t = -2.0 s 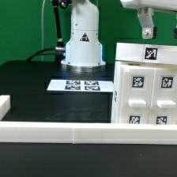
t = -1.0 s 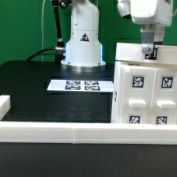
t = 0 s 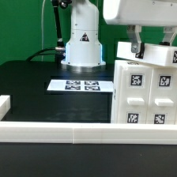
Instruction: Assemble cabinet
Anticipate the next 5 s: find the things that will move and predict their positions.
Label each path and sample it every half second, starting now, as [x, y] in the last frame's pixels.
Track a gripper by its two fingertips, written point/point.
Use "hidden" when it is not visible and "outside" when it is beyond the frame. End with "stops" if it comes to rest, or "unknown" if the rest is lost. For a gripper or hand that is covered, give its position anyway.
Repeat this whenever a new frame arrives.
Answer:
gripper: [140, 52]/[162, 51] [136, 52]/[167, 52] [137, 53]/[168, 52] [141, 53]/[163, 52] [156, 54]/[156, 52] [161, 54]/[155, 53] [164, 44]/[159, 39] [164, 41]/[162, 35] [149, 42]/outside [142, 43]/outside [139, 41]/outside

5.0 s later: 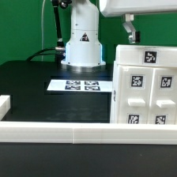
gripper: [139, 41]/outside [152, 41]/[171, 41] [156, 45]/[155, 45] [151, 53]/[150, 52] [149, 53]/[150, 52] [142, 52]/[156, 52] [135, 52]/[162, 52] [131, 51]/[163, 52] [133, 50]/[162, 51] [141, 50]/[160, 52] [148, 50]/[153, 52]

